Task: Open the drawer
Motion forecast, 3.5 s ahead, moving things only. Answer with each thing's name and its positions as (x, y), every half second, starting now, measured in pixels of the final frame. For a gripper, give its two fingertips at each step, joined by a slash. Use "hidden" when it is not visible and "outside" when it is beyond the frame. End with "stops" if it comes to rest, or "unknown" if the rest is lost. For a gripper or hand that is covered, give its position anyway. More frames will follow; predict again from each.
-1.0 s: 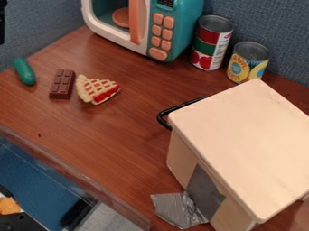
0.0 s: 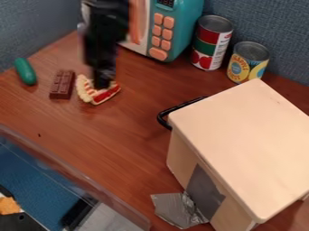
wooden drawer with red front: (239, 150) (239, 150) (239, 150) (239, 150) (239, 150) (221, 133) (206, 118) (194, 107)
black robot gripper: (101, 88)/(89, 65) (152, 104)/(138, 82) (175, 109)/(158, 87) (182, 117)/(162, 97) (182, 124)/(164, 109) (173, 106)/(165, 98) (159, 93)/(152, 86) (149, 82)/(142, 76)

